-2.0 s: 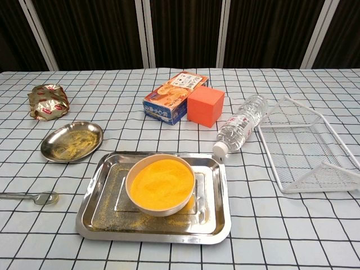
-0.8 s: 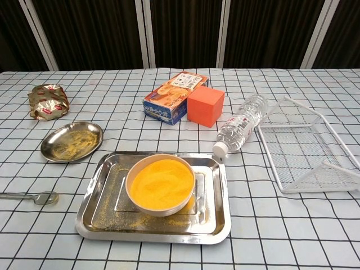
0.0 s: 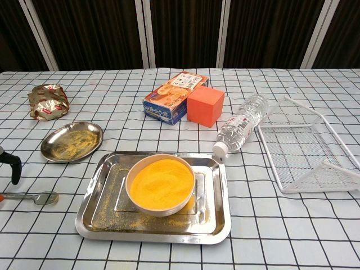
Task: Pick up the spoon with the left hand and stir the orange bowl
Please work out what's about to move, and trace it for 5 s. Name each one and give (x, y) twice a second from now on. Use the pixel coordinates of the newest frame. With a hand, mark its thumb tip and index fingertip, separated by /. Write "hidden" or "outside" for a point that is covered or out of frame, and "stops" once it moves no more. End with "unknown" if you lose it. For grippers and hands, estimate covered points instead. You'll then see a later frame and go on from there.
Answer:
metal spoon: (29, 197) (29, 197) (29, 198) (29, 197) (31, 192) (66, 151) (114, 154) (145, 169) stops
left robot hand: (4, 197)/(15, 184) (11, 201)/(21, 190) (12, 202)/(18, 193) (13, 199)/(17, 193) (16, 193)/(21, 187) (51, 151)/(54, 146) (97, 151)/(101, 146) (127, 165)/(130, 160) (114, 175)/(129, 146) (105, 170)/(119, 143) (115, 173)/(123, 155)

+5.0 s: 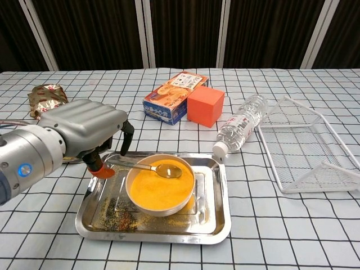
metal spoon: (147, 168) (147, 168) (148, 167) (148, 167) (148, 167) (147, 167) (144, 162) (140, 161) (133, 168) (130, 176) (141, 174)
left robot hand: (114, 173)/(123, 155) (125, 171)/(130, 159) (127, 169)/(130, 159) (126, 167)/(129, 159) (127, 167)/(130, 160) (128, 163)/(129, 159) (125, 153)/(126, 150) (120, 148)/(121, 146) (115, 151)/(115, 150) (112, 158)/(112, 157) (125, 156)/(125, 155)

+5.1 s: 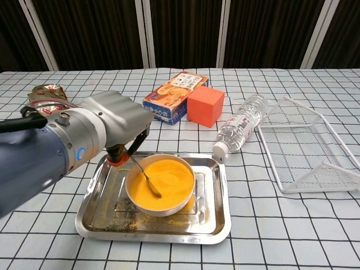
metal spoon: (144, 174) (148, 163) (142, 168) (137, 180) (148, 177) (151, 168) (147, 156) (146, 155) (146, 164) (145, 168) (153, 160)
left robot hand: (128, 156)/(129, 154) (129, 148)/(130, 146) (122, 154)/(123, 151) (119, 167)/(120, 164) (131, 163)/(131, 161) (131, 155)/(131, 152) (126, 145)/(126, 143) (125, 145)/(125, 143) (124, 154)/(125, 151) (124, 157)/(125, 154) (132, 150)/(133, 148)

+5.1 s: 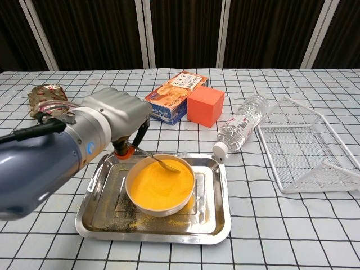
metal spoon: (155, 158) (145, 168) (141, 164) (139, 172) (141, 174) (147, 169) (150, 163) (149, 156) (136, 160) (135, 169) (133, 171)
left robot hand: (134, 148)/(134, 146) (123, 160)/(124, 157) (120, 154)/(121, 151) (117, 160)/(118, 157) (119, 162)/(120, 159) (127, 156)/(128, 153) (130, 149)/(131, 146) (127, 144)/(128, 141) (115, 146)/(116, 144) (111, 157)/(113, 154) (109, 161)/(110, 158)

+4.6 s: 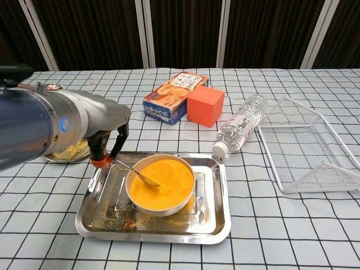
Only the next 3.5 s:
metal spoon: (136, 172) (133, 171) (131, 171) (138, 150) (108, 123) (68, 121) (60, 136) (60, 144)
left robot hand: (111, 160)/(112, 157) (108, 161)/(109, 158) (107, 162)/(107, 159) (114, 142)/(115, 140) (87, 117)/(87, 114) (51, 118)/(50, 115) (46, 138)/(45, 132) (38, 146)/(43, 117)

